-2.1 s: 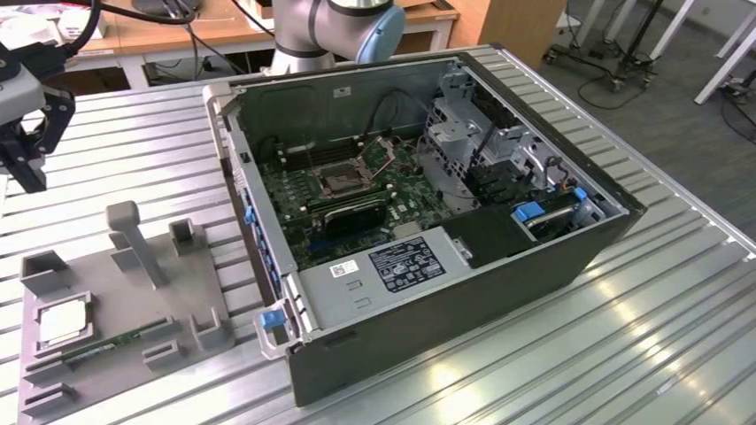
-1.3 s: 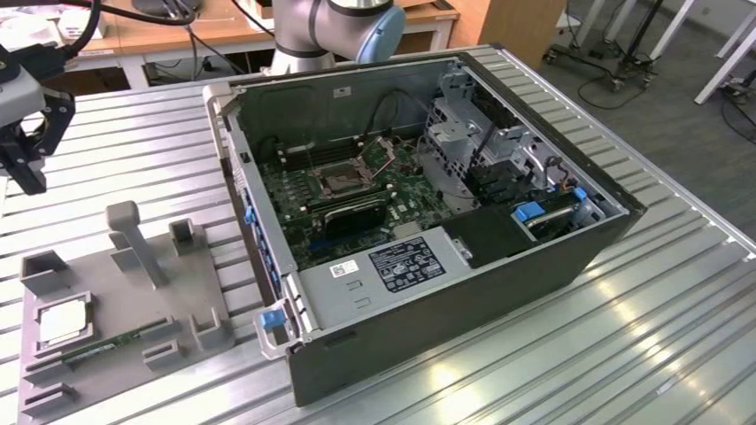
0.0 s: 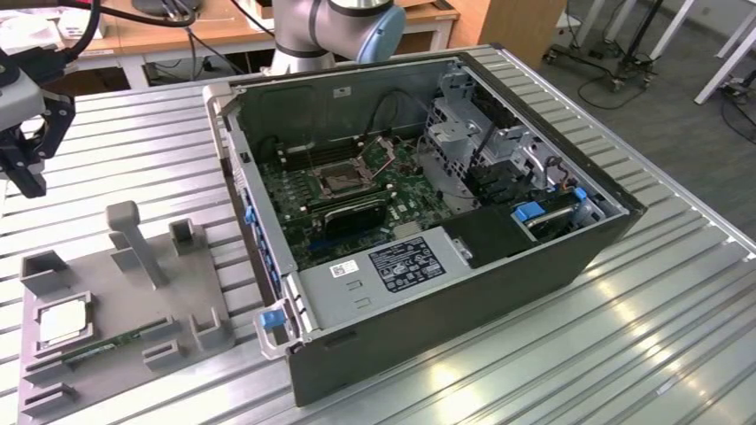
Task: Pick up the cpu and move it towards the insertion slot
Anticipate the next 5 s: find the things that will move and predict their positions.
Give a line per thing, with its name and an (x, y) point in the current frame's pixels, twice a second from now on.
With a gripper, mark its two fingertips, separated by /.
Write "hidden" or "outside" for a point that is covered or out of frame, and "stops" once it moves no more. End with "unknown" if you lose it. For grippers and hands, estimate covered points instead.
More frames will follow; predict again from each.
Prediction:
gripper: (118, 253)/(117, 253) (118, 254)/(117, 254) (117, 254)/(116, 254) (114, 255)/(113, 255) (109, 256)/(109, 256) (104, 258)/(103, 258) (99, 259)/(98, 259) stops

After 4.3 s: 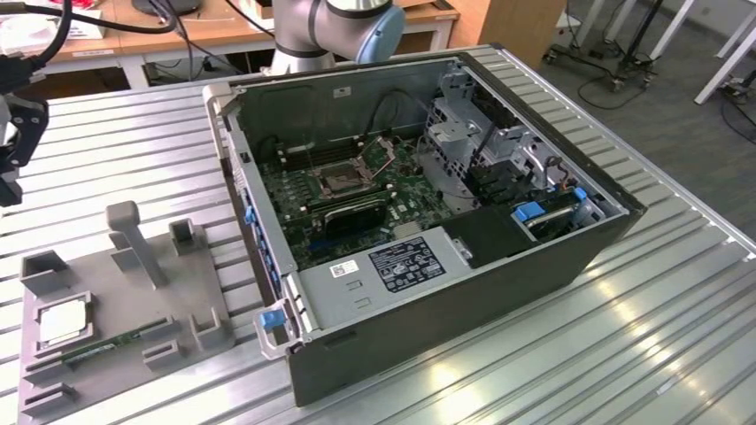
gripper: (97, 261)/(96, 261) (98, 263)/(98, 263) (100, 266)/(100, 266) (101, 268)/(100, 268) (101, 268)/(100, 268) (99, 270)/(98, 270) (96, 273)/(96, 273) (95, 274)/(94, 274) (95, 274)/(94, 274) (97, 278)/(97, 278) (100, 283)/(100, 283)

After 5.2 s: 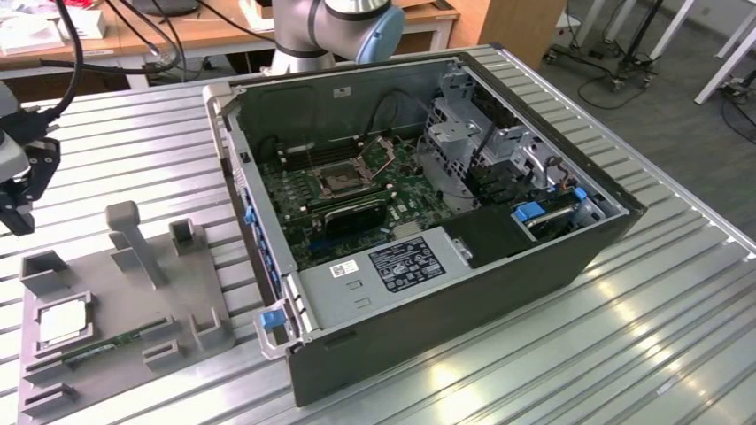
gripper: (102, 285)/(101, 285) (103, 286)/(102, 286) (103, 287)/(102, 287) (103, 289)/(102, 289) (103, 292)/(103, 292) (103, 296)/(103, 296) (104, 300)/(103, 300) stops

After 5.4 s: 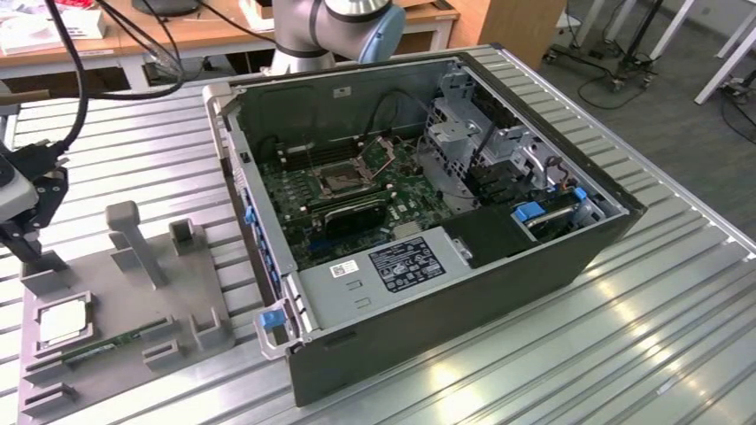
gripper: (108, 309)/(107, 309) (110, 313)/(110, 313) (112, 315)/(111, 315) (112, 315)/(111, 315) (110, 316)/(110, 316) (105, 318)/(104, 318) (99, 321)/(98, 321) (95, 323)/(94, 323) (96, 326)/(95, 326) (97, 331)/(97, 331) (100, 335)/(100, 336)

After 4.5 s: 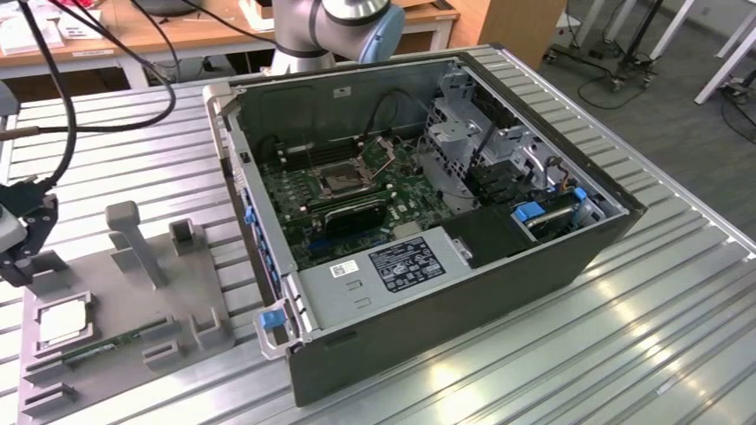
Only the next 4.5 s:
gripper: (97, 331)/(97, 331) (100, 335)/(100, 336) (101, 338)/(101, 338) (103, 343)/(102, 343) (105, 347)/(104, 347) (106, 350)/(106, 350) (107, 354)/(107, 354) (109, 357)/(109, 357) stops

